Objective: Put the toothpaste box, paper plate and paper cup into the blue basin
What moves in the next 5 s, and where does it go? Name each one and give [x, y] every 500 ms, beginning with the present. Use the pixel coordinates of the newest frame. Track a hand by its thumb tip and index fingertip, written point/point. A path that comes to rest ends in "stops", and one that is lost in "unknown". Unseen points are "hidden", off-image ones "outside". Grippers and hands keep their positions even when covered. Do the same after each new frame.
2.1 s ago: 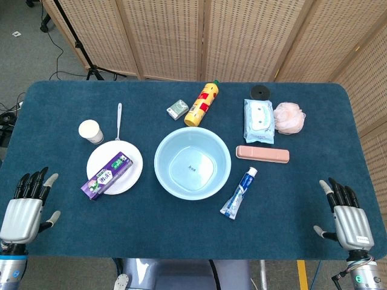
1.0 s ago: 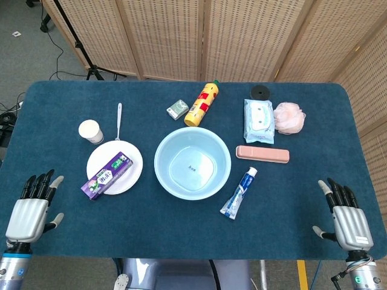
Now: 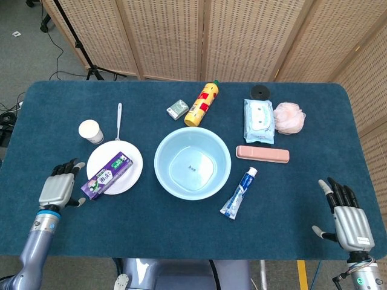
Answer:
purple toothpaste box: [107, 176] [107, 176] [107, 176] [107, 173] [108, 168] [117, 161] [138, 152] [178, 156] [189, 162] [175, 162] [177, 165]
left robot hand: [84, 199]/[84, 164] [98, 199]/[95, 164] [103, 196]/[97, 163] [102, 191]/[97, 164] [100, 185]/[96, 163] [109, 179]/[104, 156] [127, 169]/[125, 144] [161, 171]/[166, 145] [172, 175]/[178, 150] [162, 175]/[168, 145] [134, 182]/[140, 151]
right robot hand: [313, 227]/[320, 181] [312, 227]/[317, 181] [311, 228]/[316, 182] [311, 228]/[317, 182] [312, 228]/[317, 182] [313, 228]/[319, 182] [315, 227]/[323, 180] [325, 224]/[340, 176] [334, 222]/[353, 175] [333, 222]/[352, 175] [330, 223]/[347, 176]

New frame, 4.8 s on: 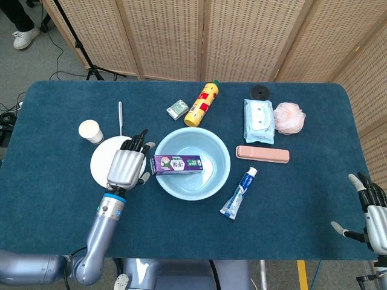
left robot hand: [149, 174]/[154, 144] [112, 193]/[119, 163] [97, 200]/[106, 173] [90, 201]/[100, 177] [90, 196]/[97, 175] [93, 191]/[98, 173] [97, 187]/[102, 170] [99, 187]/[104, 169] stops
right robot hand: [332, 222]/[350, 175] [328, 224]/[343, 176] [325, 225]/[338, 177] [323, 225]/[336, 178] stops

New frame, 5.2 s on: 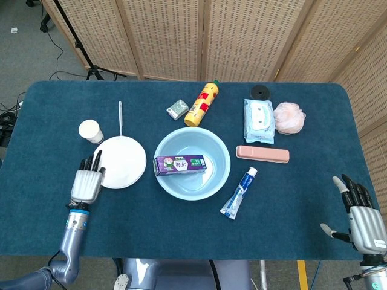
white paper plate: [119, 162] [120, 161] [119, 158] [120, 151] [124, 136] [148, 134] [172, 143] [184, 156] [190, 162] stops
left robot hand: [101, 187]/[105, 168] [100, 183]/[103, 164] [100, 177]/[103, 159] [100, 168]/[102, 150] [103, 154]/[104, 136] [124, 151]/[126, 133] [148, 160]/[152, 141] [161, 165]/[165, 146] [159, 166]/[164, 145] [138, 165]/[143, 142] [107, 162]/[112, 132]
right robot hand: [322, 225]/[334, 178] [322, 225]/[334, 178] [322, 225]/[335, 178] [323, 225]/[336, 177] [323, 225]/[337, 177] [327, 224]/[342, 177] [330, 224]/[347, 176] [331, 224]/[348, 176] [332, 224]/[349, 176] [330, 224]/[346, 177] [327, 225]/[341, 178]

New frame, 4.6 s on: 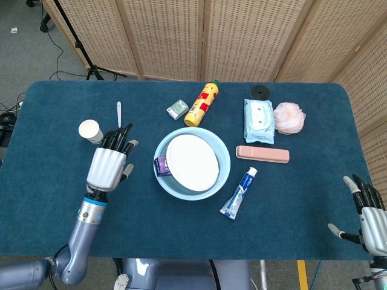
white paper cup: [91, 132] [91, 132] [91, 132] [91, 132] [91, 132] [91, 132] [91, 132] [94, 130] [109, 127] [150, 134] [176, 144]
left robot hand: [132, 165]/[137, 142] [101, 161]/[105, 129] [85, 158]/[89, 124] [73, 155]/[77, 120] [81, 149]/[86, 114] [85, 147]/[91, 114] [89, 145]/[94, 116] [92, 143]/[97, 117] [106, 138]/[110, 114] [145, 145]/[153, 122] [166, 155]/[178, 130]
right robot hand: [329, 225]/[345, 177] [326, 225]/[341, 178] [325, 225]/[339, 178] [325, 224]/[338, 177] [327, 220]/[340, 175] [329, 220]/[342, 175] [329, 220]/[342, 175] [328, 220]/[341, 176] [328, 221]/[342, 176] [333, 220]/[351, 174] [337, 219]/[357, 173]

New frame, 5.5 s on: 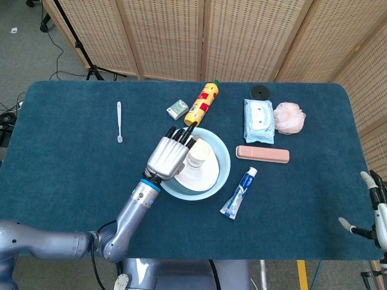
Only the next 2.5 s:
white paper cup: [198, 153] [216, 154] stops
left robot hand: [183, 166]/[197, 137] [159, 164]/[172, 131] [119, 165]/[128, 128] [78, 190]/[82, 151] [53, 213]/[54, 174] [47, 215]/[45, 175]
right robot hand: [340, 219]/[362, 172] [337, 220]/[358, 173] [333, 222]/[349, 176] [327, 224]/[340, 177] [325, 224]/[337, 178] [322, 225]/[332, 179]

